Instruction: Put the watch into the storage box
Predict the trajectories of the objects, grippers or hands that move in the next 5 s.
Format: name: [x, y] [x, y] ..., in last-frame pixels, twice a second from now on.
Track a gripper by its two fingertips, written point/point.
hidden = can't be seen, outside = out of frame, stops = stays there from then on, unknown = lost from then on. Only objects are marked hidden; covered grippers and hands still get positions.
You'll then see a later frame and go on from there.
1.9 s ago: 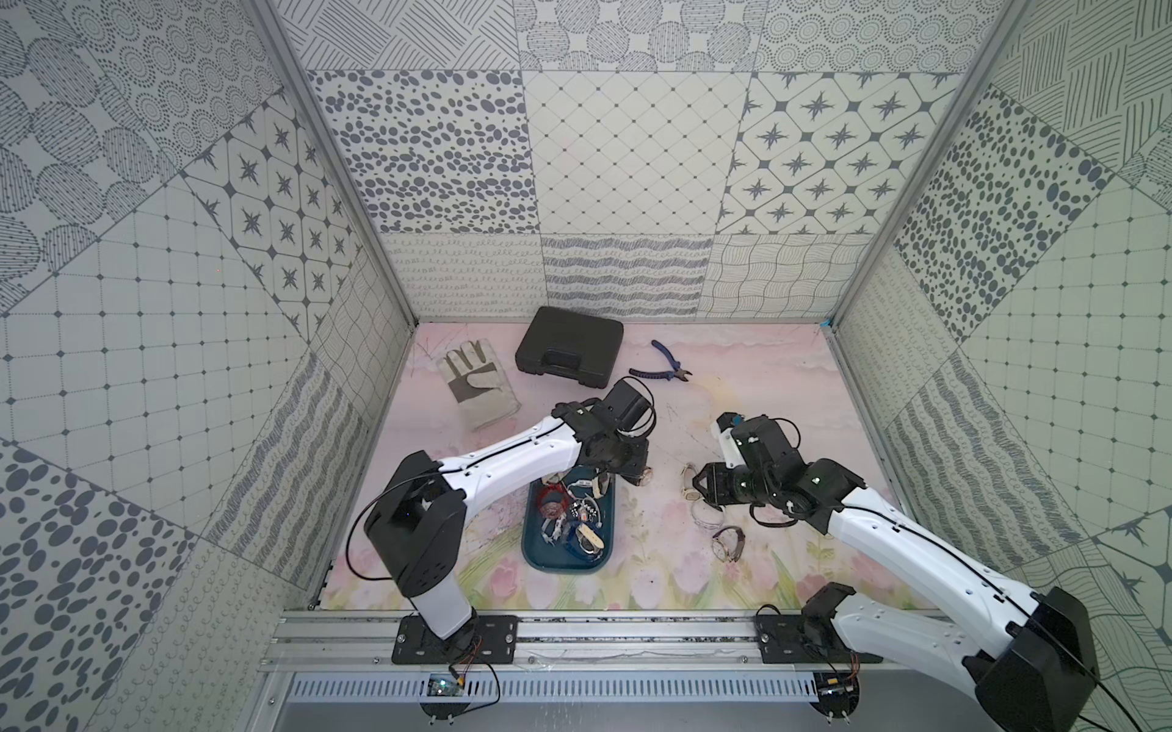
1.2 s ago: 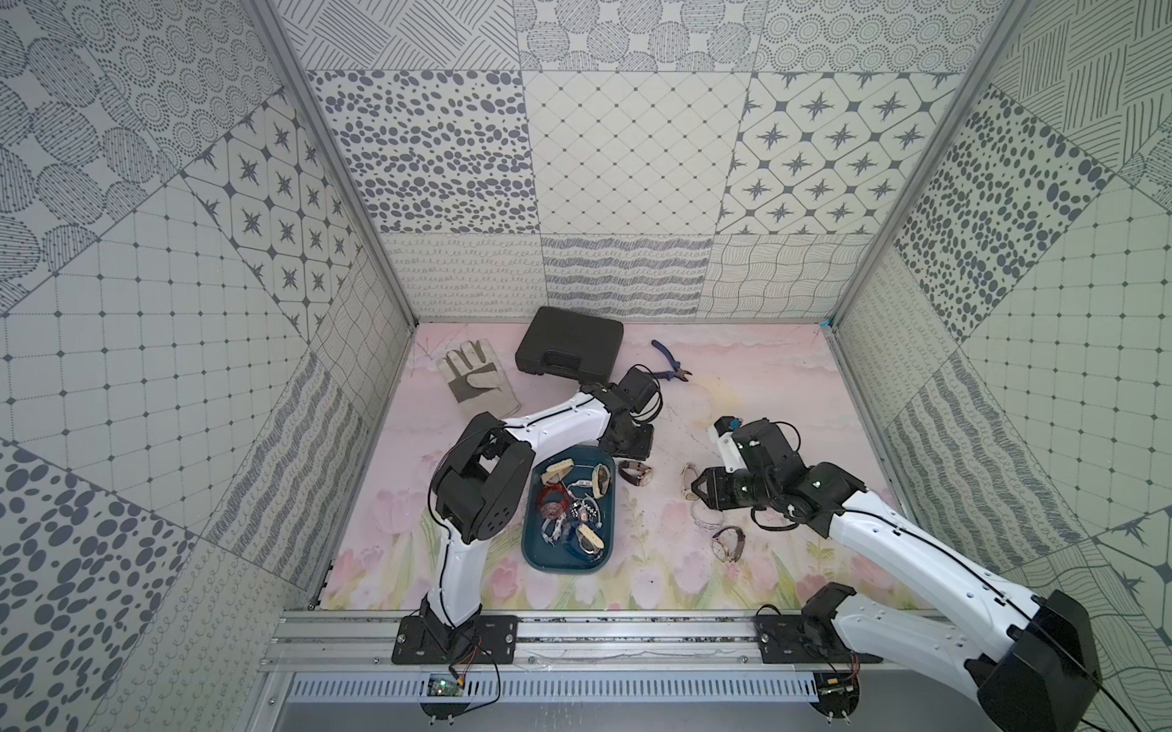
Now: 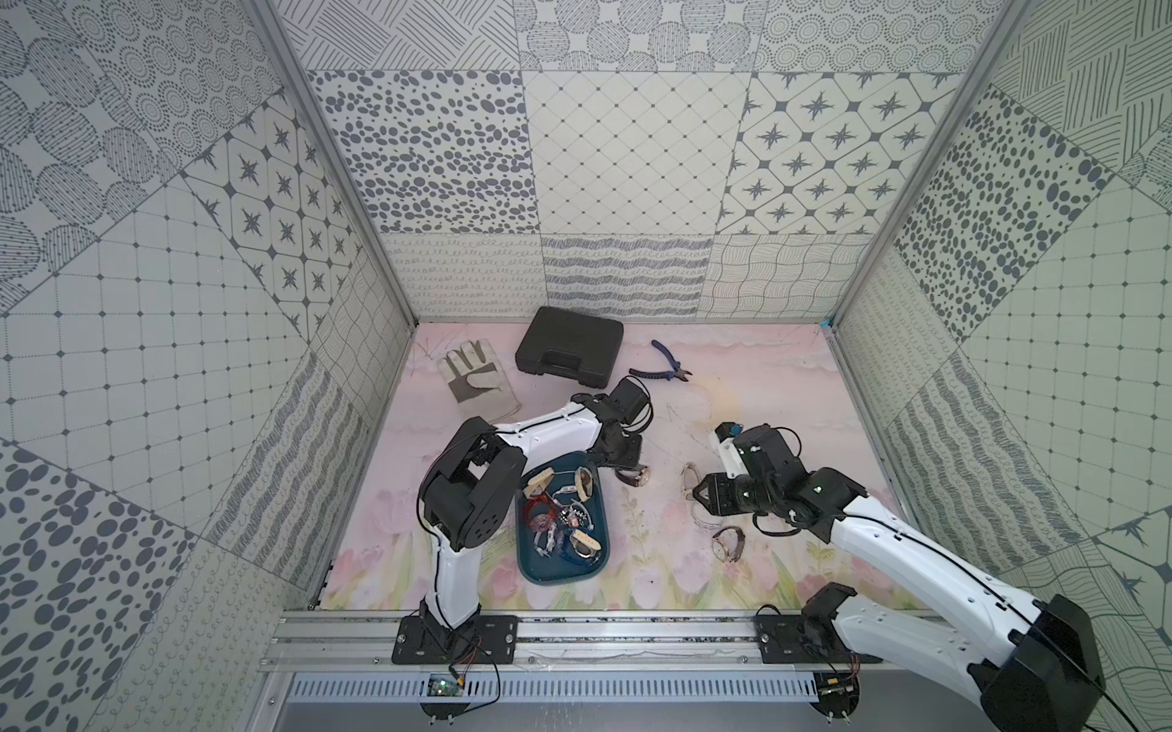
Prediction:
dark strap watch: [634, 474] [633, 473] [633, 471] [632, 468] [640, 477] [642, 477] [640, 476] [638, 475] [632, 472] [614, 472] [595, 474]
left gripper: [617, 470]/[634, 468] [618, 470]/[634, 468] [620, 471]/[635, 468] [623, 472]/[635, 468] [623, 474]/[638, 468] [627, 481]/[644, 472] [630, 484]/[645, 474] [631, 481]/[640, 475] [624, 478]/[633, 474] [605, 480]/[613, 475] [581, 492]/[589, 487]

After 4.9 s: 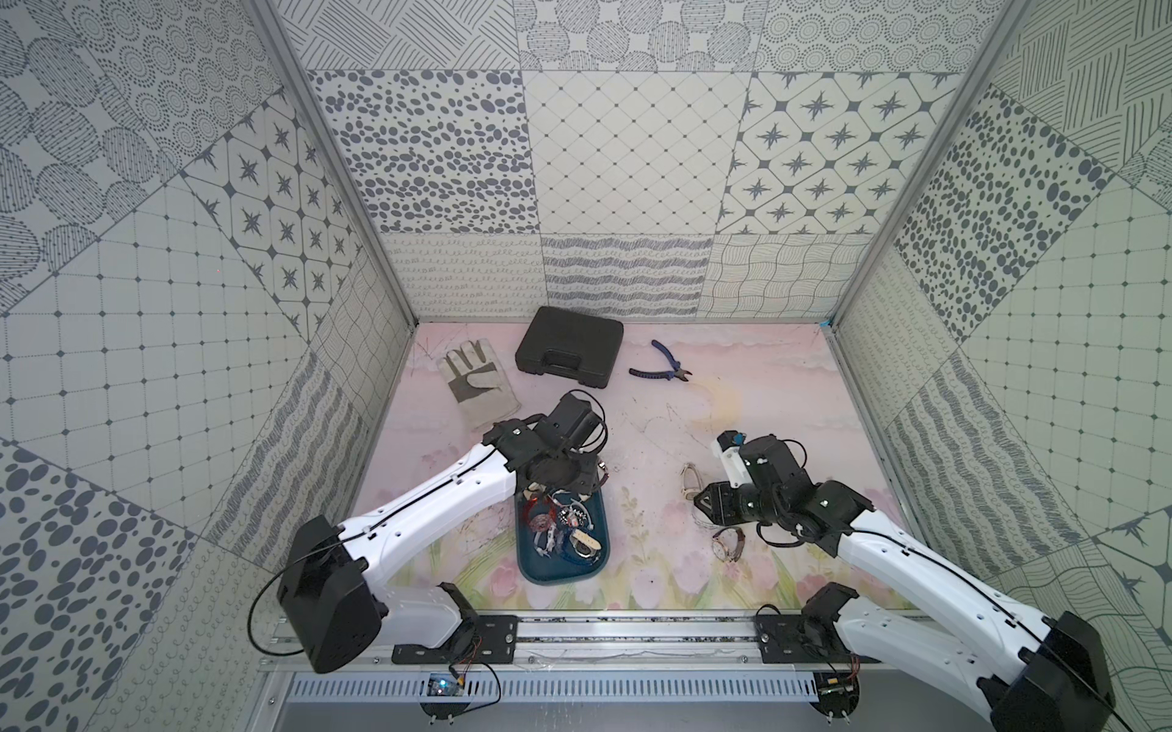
dark strap watch: [595, 474] hidden hidden hidden hidden [537, 564] stops
left gripper: [586, 485]/[593, 479] [562, 521]/[570, 517] [544, 548]/[553, 546] [542, 552]/[552, 550] [541, 556]/[550, 554] [540, 558]/[549, 556] [539, 552]/[557, 550] [544, 536]/[566, 533] stops
right gripper: [694, 498]/[707, 518] [693, 500]/[707, 520] [692, 501]/[707, 522] [692, 501]/[707, 522] [692, 501]/[707, 522] [692, 501]/[707, 522] [697, 500]/[708, 520] [709, 494]/[714, 518] [710, 493]/[715, 518] [721, 499]/[724, 525] [736, 515]/[738, 540]

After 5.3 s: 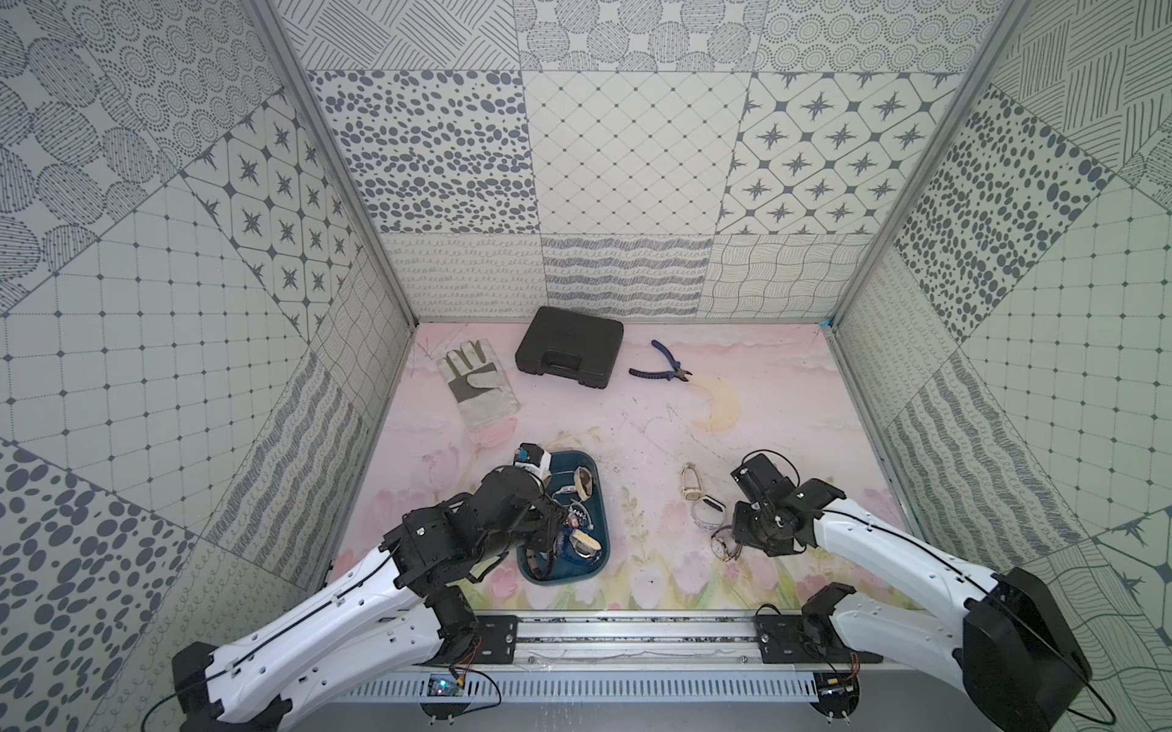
brown and rose-gold watch: [727, 544] [727, 539] [719, 520] [659, 492] [564, 487] [539, 488] [540, 488] [542, 487] [542, 487] [542, 487] hidden
left gripper: [544, 538]/[564, 525] [544, 537]/[564, 523] [540, 535]/[557, 516] [522, 530]/[533, 501] [504, 527]/[510, 491] [502, 529]/[507, 492] [502, 529]/[507, 492] [502, 530]/[508, 492] [507, 531]/[512, 493] [524, 529]/[530, 493] [579, 518]/[592, 490]
right gripper: [736, 523]/[740, 545] [730, 523]/[734, 538] [721, 510]/[724, 521] [665, 485]/[667, 495] [569, 474]/[574, 482] [545, 473]/[551, 481] [548, 471]/[559, 482] [553, 469]/[568, 483] [563, 461]/[577, 476] [595, 447]/[607, 465] [694, 468]/[701, 485]

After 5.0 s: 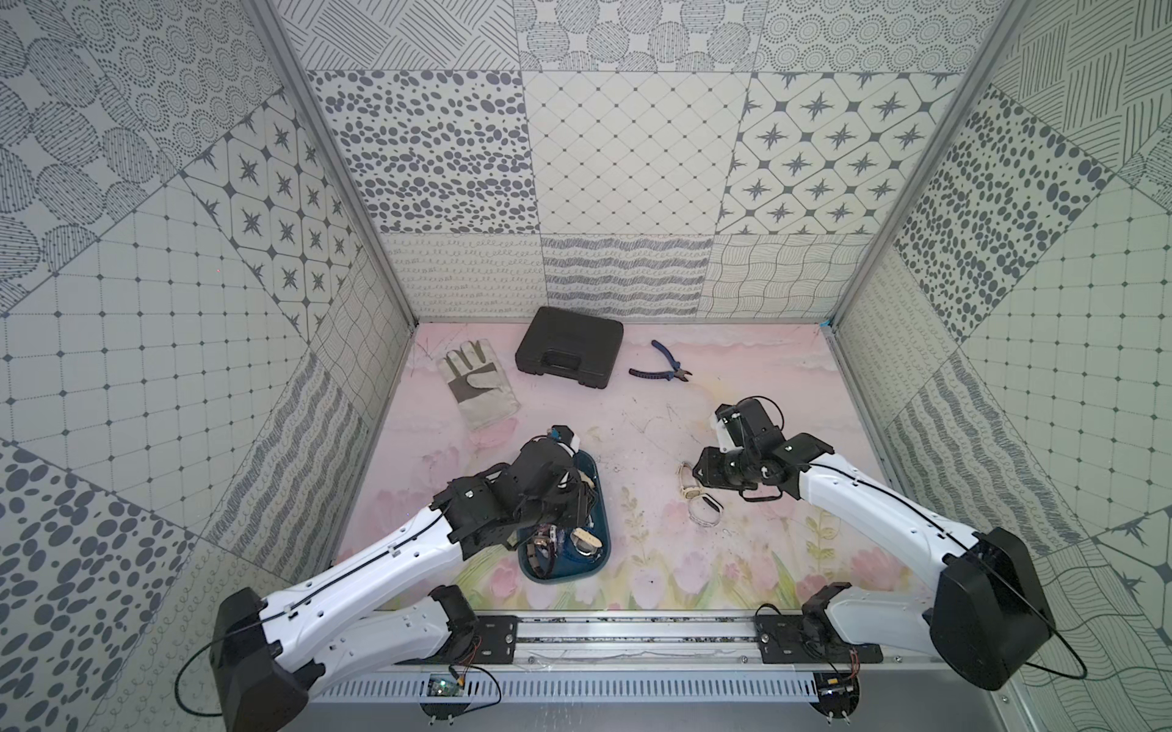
beige strap watch: [692, 481] [692, 481] [692, 481] [692, 481] [683, 479] [652, 480] [573, 496] stops
left gripper: [579, 518]/[592, 490] [592, 514]/[608, 490] [580, 516]/[595, 490] [574, 519]/[589, 493] [562, 523]/[577, 496] [546, 525]/[558, 496] [526, 525]/[533, 490] [518, 529]/[526, 492] [518, 529]/[526, 492] [524, 526]/[531, 491] [545, 518]/[555, 488]
right gripper: [694, 468]/[701, 485] [689, 457]/[703, 470] [686, 457]/[700, 468] [688, 462]/[700, 473] [687, 465]/[692, 472] [656, 465]/[661, 472] [579, 474]/[584, 481] [570, 480]/[577, 487] [570, 481]/[581, 490] [575, 476]/[590, 490] [602, 462]/[615, 484]

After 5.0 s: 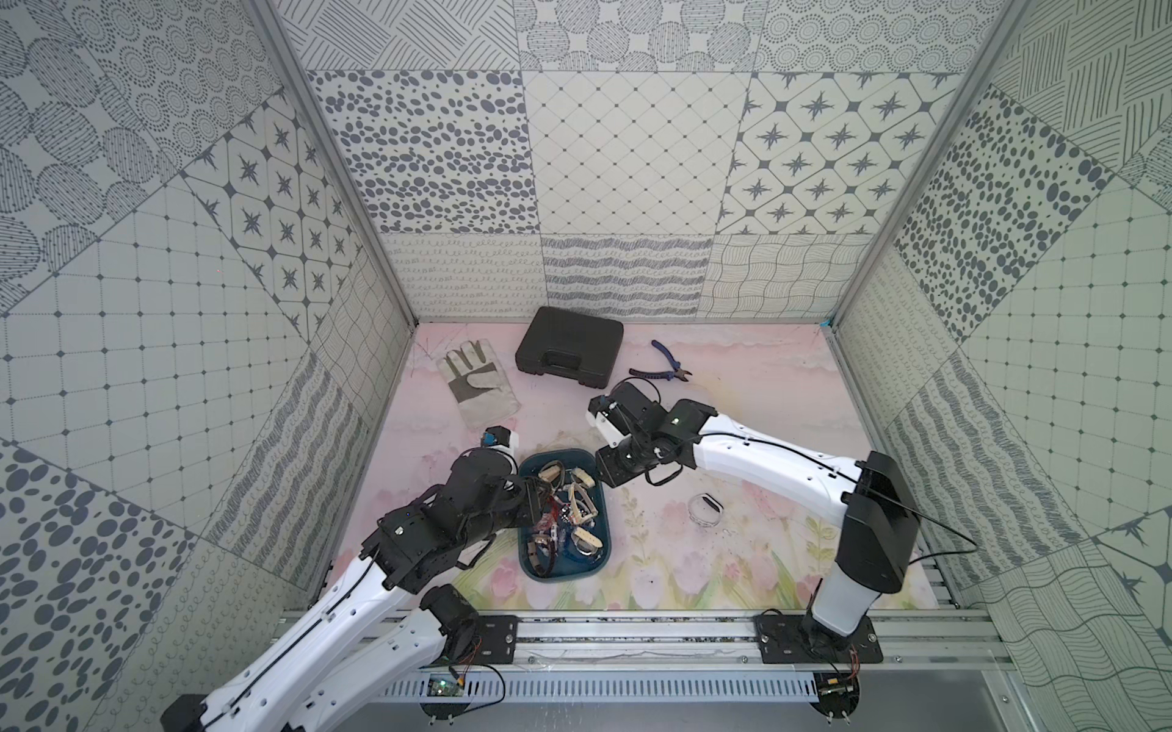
left gripper: [538, 518]/[548, 487] [641, 525]/[653, 500] [696, 521]/[709, 499] [698, 510]/[710, 498] [697, 508]/[704, 501] [677, 506]/[684, 499] [582, 513]/[591, 508] [542, 531]/[551, 529] [542, 534]/[552, 532] [548, 529]/[561, 527] [550, 526]/[569, 522]
right gripper: [595, 461]/[608, 483] [698, 474]/[709, 493] [736, 472]/[745, 490] [732, 472]/[743, 490] stops

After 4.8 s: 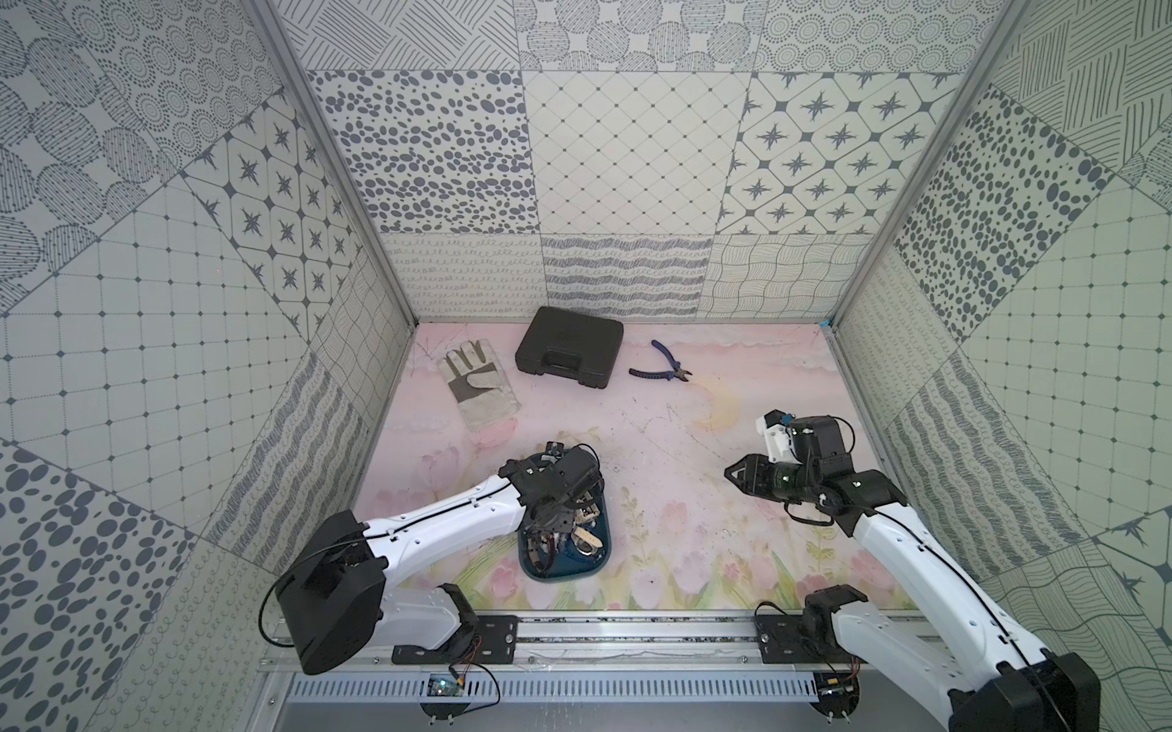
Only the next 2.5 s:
left gripper: [551, 527]/[569, 523] [548, 523]/[568, 520] [526, 514]/[538, 492] [452, 489]/[510, 464] [425, 470]/[495, 444] [433, 453]/[498, 433]
right gripper: [723, 470]/[738, 490] [723, 470]/[738, 490] [725, 461]/[738, 483] [743, 436]/[786, 448] [749, 423]/[807, 430] [759, 416]/[817, 428]

